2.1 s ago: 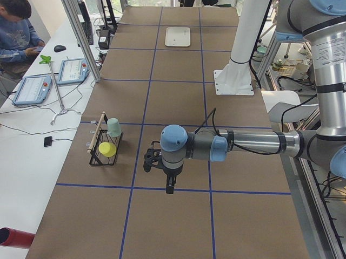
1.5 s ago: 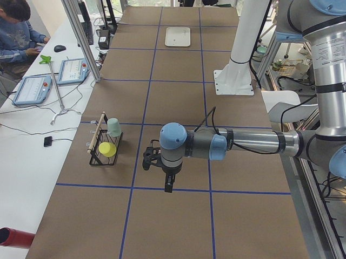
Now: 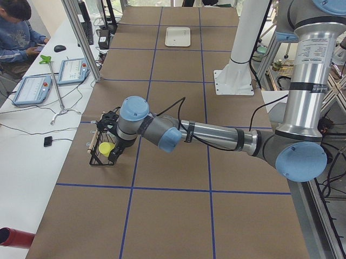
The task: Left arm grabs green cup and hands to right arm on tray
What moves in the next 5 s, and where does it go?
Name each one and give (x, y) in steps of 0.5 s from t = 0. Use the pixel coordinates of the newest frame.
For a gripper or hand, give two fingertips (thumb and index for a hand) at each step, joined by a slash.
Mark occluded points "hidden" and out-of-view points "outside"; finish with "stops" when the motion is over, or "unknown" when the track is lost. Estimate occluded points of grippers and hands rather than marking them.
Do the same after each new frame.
human hand on the right: (44, 41)/(45, 44) (44, 42)/(44, 45) (43, 43)/(43, 46) (41, 44)/(41, 46) stops
robot's left gripper: (111, 159)/(124, 144) (102, 155)/(115, 141) (105, 135)/(116, 121) (108, 125)/(116, 112) (109, 125)/(116, 114) (109, 125)/(116, 115) (111, 127)/(118, 118) (112, 129)/(118, 121) stops

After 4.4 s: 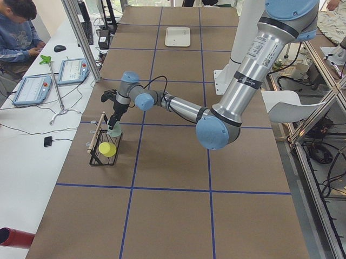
pale green cup: (114, 127) (113, 127) (112, 127) (112, 121) (114, 110) (115, 98) (126, 81) (138, 63) (144, 53) hidden hidden
robot's left gripper: (111, 129)/(118, 121) (110, 130)/(117, 122) (110, 129)/(115, 123) (107, 124)/(112, 118) (106, 113)/(112, 106) (113, 101)/(118, 93) (120, 86)/(123, 76) (135, 69)/(136, 58) (151, 51)/(151, 40) (164, 35)/(164, 23) (173, 31)/(173, 19)
robot's right gripper: outside outside outside outside outside outside (163, 3)/(161, 2) (159, 5)/(158, 8) (163, 6)/(161, 15) (175, 4)/(173, 19) (179, 3)/(177, 19)

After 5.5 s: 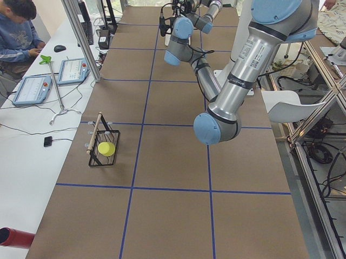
robot's left gripper: (177, 29)/(177, 17) (178, 29)/(177, 17) (178, 29)/(178, 17) (178, 29)/(178, 16) (179, 28)/(178, 15) (179, 27)/(179, 13) (179, 28)/(179, 10) (177, 29)/(178, 12) (172, 37)/(173, 20) (160, 55)/(162, 40) (146, 80)/(149, 68)
robot's right gripper: (179, 3)/(177, 19) (179, 3)/(177, 20) (179, 4)/(177, 19) (178, 9)/(177, 16) (178, 9)/(177, 15) (178, 11)/(178, 13) (178, 10)/(178, 11) (172, 14)/(171, 14) (155, 21)/(155, 21) (146, 13)/(146, 13) (149, 10)/(149, 10)

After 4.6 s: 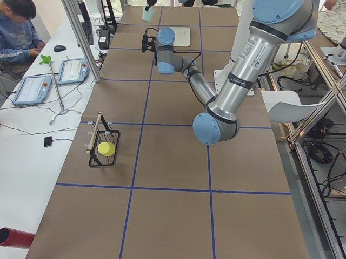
pale green cup: (148, 15) (155, 14) (163, 13) (169, 14) (169, 20) (170, 27) (171, 31) (171, 34) stops
human hand on the left: (39, 50)/(41, 52) (39, 49)/(41, 52) (39, 49)/(41, 52) (39, 49)/(41, 52) (39, 49)/(41, 52) (39, 49)/(41, 52) (34, 40)/(36, 42) (26, 26)/(28, 26) (33, 39)/(35, 40) (38, 50)/(40, 52) (38, 49)/(40, 53)
robot's left gripper: (157, 61)/(159, 46) (143, 89)/(146, 77) (132, 125)/(141, 115) (137, 165)/(146, 151) (153, 191)/(158, 173) (163, 197)/(166, 177) (163, 198)/(165, 178) (163, 198)/(165, 178) (164, 200)/(166, 179) (163, 200)/(166, 180) (162, 198)/(164, 178)
robot's right gripper: (145, 11)/(146, 11) (151, 10)/(151, 10) (162, 12)/(162, 11) (168, 13)/(168, 13) (169, 19)/(169, 19) (169, 27)/(169, 26) (170, 32)/(170, 32) (170, 33)/(170, 32) (169, 33)/(170, 28) (165, 25)/(165, 20) (165, 12)/(164, 7)

